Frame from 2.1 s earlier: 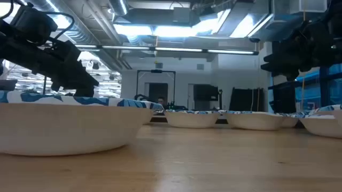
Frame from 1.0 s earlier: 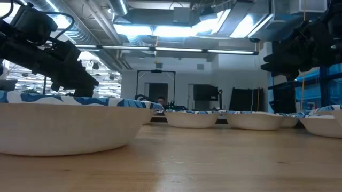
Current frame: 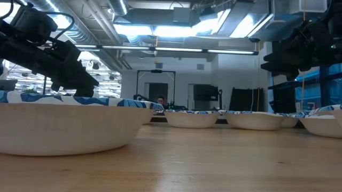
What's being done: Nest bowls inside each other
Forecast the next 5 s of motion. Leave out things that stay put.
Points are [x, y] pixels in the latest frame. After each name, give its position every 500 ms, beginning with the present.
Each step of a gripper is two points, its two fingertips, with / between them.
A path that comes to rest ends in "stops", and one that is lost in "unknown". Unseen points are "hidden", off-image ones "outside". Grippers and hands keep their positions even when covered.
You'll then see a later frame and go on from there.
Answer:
robot's right gripper: [264, 59]/[261, 67] [264, 59]/[261, 67] [263, 39]/[261, 48] [266, 34]/[269, 40] [272, 60]/[277, 62] [283, 74]/[290, 75] [299, 91]/[306, 92] [306, 100]/[312, 103] [318, 105]/[322, 107] [323, 114]/[324, 115] [324, 117]/[324, 117]

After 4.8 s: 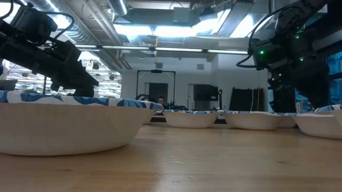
blue-patterned paper bowl: [68, 123] [68, 123] [68, 123] [68, 123] [72, 123] [79, 123] [86, 123] [87, 124] stops
blue-patterned paper bowl: [327, 125] [319, 124] [271, 55] [210, 41] [159, 46] [125, 78] [97, 105] [93, 113] [89, 118] stops
robot's right gripper: [325, 117]/[325, 117] [314, 109]/[314, 109] [258, 58]/[258, 58] [199, 47]/[199, 47] [134, 38]/[134, 38] [119, 85]/[119, 85] [122, 89]/[122, 93] [120, 69]/[120, 82] [166, 37]/[160, 50] [169, 32]/[164, 44] [186, 30]/[184, 39]

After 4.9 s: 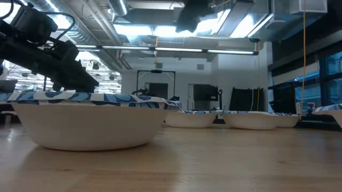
blue-patterned paper bowl: [338, 115] [338, 115] [338, 115] [338, 115] [338, 115] [338, 115] [328, 104] [276, 48] [206, 14] [128, 39] [100, 83]
robot's right gripper: [179, 23]/[177, 33] [240, 43]/[235, 55] [275, 23]/[266, 48] [291, 26]/[275, 51] outside/[334, 76] outside outside [315, 73]/[315, 73] [205, 20]/[205, 21] [152, 48]/[152, 48] [145, 77]/[146, 78]

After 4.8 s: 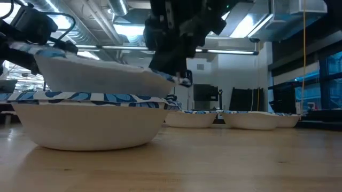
blue-patterned paper bowl: [89, 124] [91, 124] [92, 124] [75, 126] stops
blue-patterned paper bowl: [89, 118] [91, 119] [92, 119] [76, 119] stops
blue-patterned paper bowl: [100, 78] [100, 90] [99, 103] [90, 100] stops
robot's right gripper: [146, 75]/[146, 75] [145, 75]/[146, 80] [140, 68]/[144, 79] [136, 57]/[139, 68] [191, 73]/[193, 77] [230, 95]/[232, 96] [258, 109]/[258, 108] [260, 111]/[259, 110] [260, 112]/[259, 111] [261, 114]/[260, 112] [257, 118]/[257, 117]

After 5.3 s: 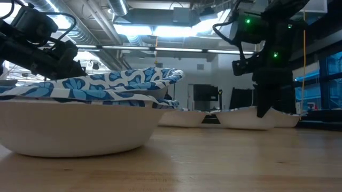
blue-patterned paper bowl: [75, 126] [75, 126] [75, 126] [76, 126] [96, 124] [109, 123] stops
blue-patterned paper bowl: [76, 119] [76, 119] [76, 119] [77, 119] [96, 119] [108, 119] stops
blue-patterned paper bowl: [90, 101] [90, 101] [90, 101] [89, 102] [100, 108] [107, 112] stops
blue-patterned paper bowl: [246, 118] [227, 83] [207, 40] [161, 19] [120, 35] [111, 56] [113, 71] [106, 106] stops
robot's right gripper: [259, 117]/[259, 117] [234, 67]/[234, 68] outside outside [145, 3]/[145, 3] [124, 36]/[125, 41] [130, 37]/[134, 50] [167, 56]/[170, 67] [214, 47]/[215, 53] [261, 71]/[265, 75] [265, 85]/[274, 88]

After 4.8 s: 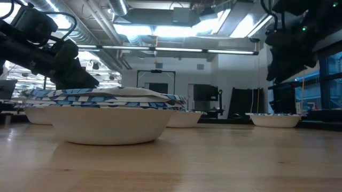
blue-patterned paper bowl: [275, 120] [276, 120] [276, 119] [276, 119] [276, 120] [277, 119] [270, 114] [241, 91] [201, 56] [166, 41] [149, 41]
robot's right gripper: [268, 81]/[275, 84] [263, 95]/[275, 98] [259, 111]/[269, 112] [256, 110]/[264, 110] [262, 111]/[270, 110] [270, 121]/[276, 119] [269, 121]/[270, 121] [237, 84]/[237, 84] [206, 38]/[206, 38] [170, 20]/[170, 20] [154, 21]/[154, 22]

